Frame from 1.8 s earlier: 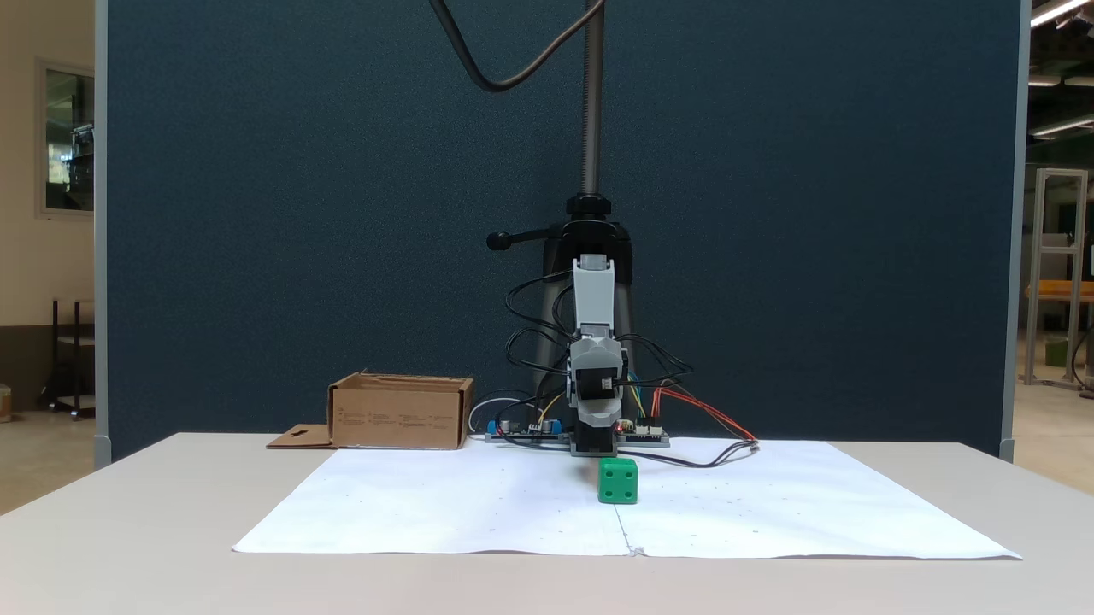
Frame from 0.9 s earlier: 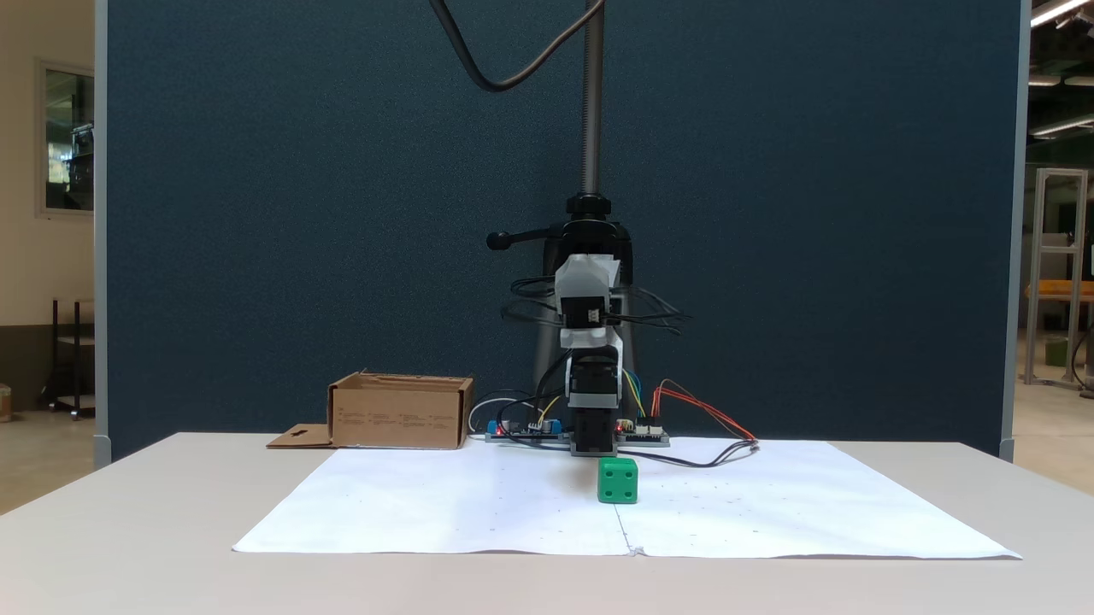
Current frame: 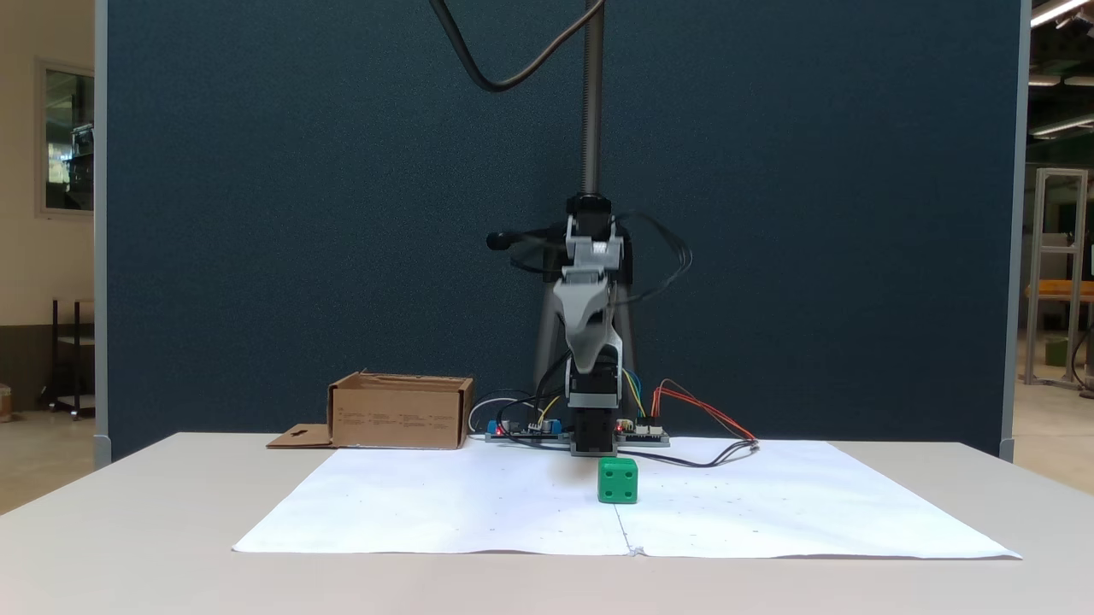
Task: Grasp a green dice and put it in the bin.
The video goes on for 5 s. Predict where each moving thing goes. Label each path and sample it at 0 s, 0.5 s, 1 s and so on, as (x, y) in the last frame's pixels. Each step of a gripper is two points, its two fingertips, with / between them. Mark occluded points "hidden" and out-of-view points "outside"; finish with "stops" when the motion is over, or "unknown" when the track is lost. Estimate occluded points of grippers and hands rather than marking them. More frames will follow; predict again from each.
green dice: (617, 480) (617, 480) (617, 480) (617, 480) (617, 480) (617, 480) (617, 480) (617, 480) (617, 480) (616, 478) (613, 445)
gray robot gripper: (583, 369)/(585, 369) (602, 376)/(600, 383) (609, 398)/(607, 400) (609, 397)/(607, 399) (609, 402)/(607, 403) (608, 428)/(607, 428) (607, 449)/(607, 447) (609, 467)/(609, 463) (610, 491)/(610, 481) (611, 499)/(610, 485) (607, 468)/(607, 455)

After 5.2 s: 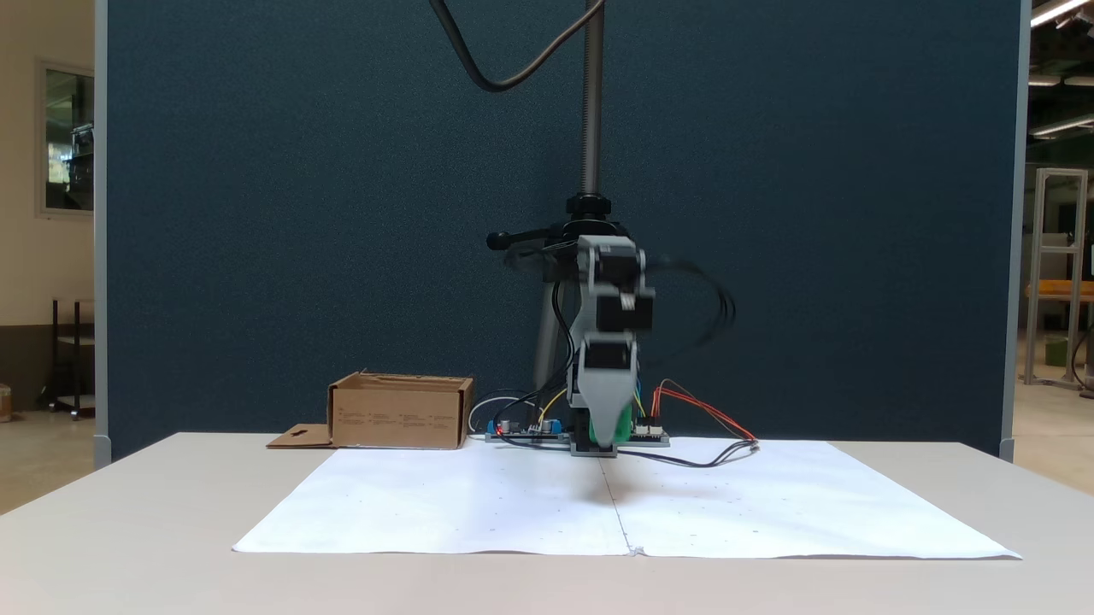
green dice: (612, 424) (576, 354) (462, 345) (414, 338) hidden hidden hidden hidden hidden hidden hidden
gray robot gripper: (603, 446)/(605, 436) (561, 369)/(573, 364) (432, 358)/(474, 355) (385, 351)/(431, 357) (373, 365)/(421, 372) (356, 354)/(405, 369) (403, 340)/(441, 366) (492, 336)/(515, 370) (582, 331)/(589, 373) (601, 369)/(602, 392) (601, 413)/(600, 414)

